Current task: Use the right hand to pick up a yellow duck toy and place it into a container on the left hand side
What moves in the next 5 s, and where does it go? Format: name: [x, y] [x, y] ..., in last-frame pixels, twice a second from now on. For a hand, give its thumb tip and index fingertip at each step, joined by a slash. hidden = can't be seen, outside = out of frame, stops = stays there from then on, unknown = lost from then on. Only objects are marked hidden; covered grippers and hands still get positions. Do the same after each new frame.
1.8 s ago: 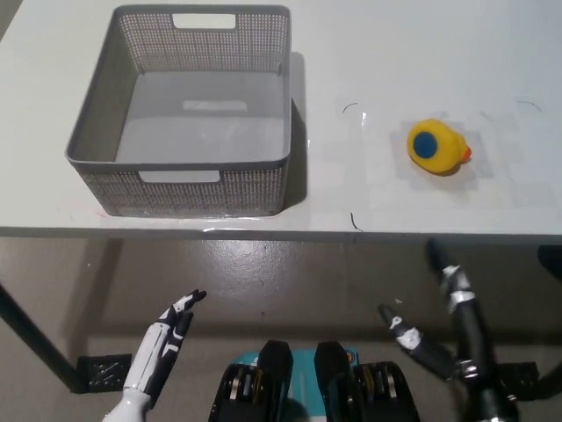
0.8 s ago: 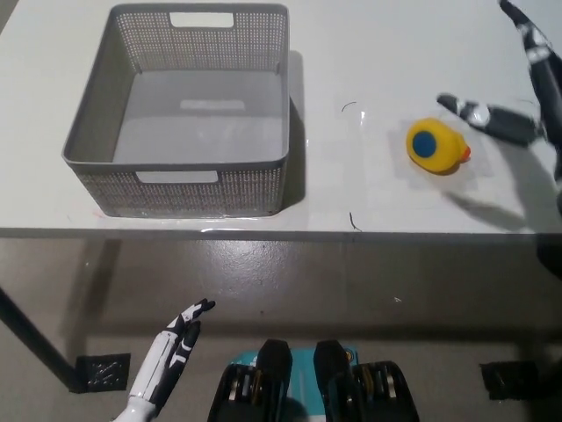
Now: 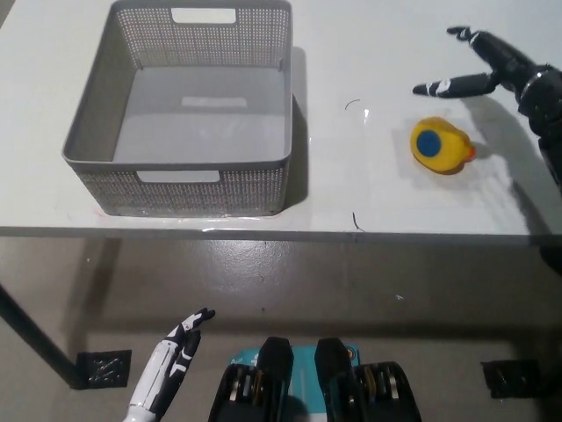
yellow rubber duck: [440, 146] [440, 146] [440, 146] [440, 146] [441, 147] [443, 147] [444, 148] [450, 150] [462, 148] [469, 134] [446, 74]
left robot hand: [198, 331]/[213, 312] [201, 331]/[216, 312] [197, 328]/[213, 308] [197, 324]/[213, 302] [188, 324]/[205, 299] [183, 327]/[200, 300] [180, 326]/[197, 300] [175, 330]/[193, 303] [168, 330]/[185, 303] [161, 338]/[177, 312] [161, 343]/[173, 318]
right robot hand: [414, 90]/[449, 31] [413, 119]/[442, 65] [396, 138]/[421, 88] [391, 162]/[412, 110] [398, 168]/[415, 114] [401, 170]/[418, 115] [404, 170]/[419, 117] [421, 162]/[427, 122] [440, 149]/[440, 124] [446, 126]/[444, 104] [423, 62]/[423, 38]

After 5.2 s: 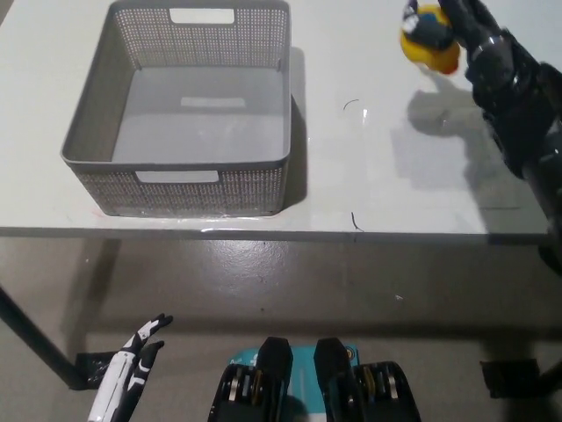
yellow rubber duck: [430, 40] [390, 2] [239, 3] [188, 41] [160, 154] [138, 170] stops
left robot hand: [162, 343]/[171, 318] [168, 360]/[171, 329] [198, 374]/[202, 338] [211, 377]/[217, 334] [215, 378]/[220, 332] [218, 378]/[223, 331] [216, 381]/[222, 331] [212, 379]/[219, 329] [196, 339]/[199, 296] [180, 323]/[181, 281] [183, 322]/[183, 281]
right robot hand: [407, 27]/[409, 3] [371, 0]/[372, 0] [215, 0]/[217, 0] [158, 7]/[169, 0] [166, 6]/[195, 0] [229, 2]/[281, 0] [324, 39]/[387, 18] [425, 186]/[479, 109] [400, 332]/[440, 261] [368, 345]/[406, 282] [369, 337]/[406, 273]

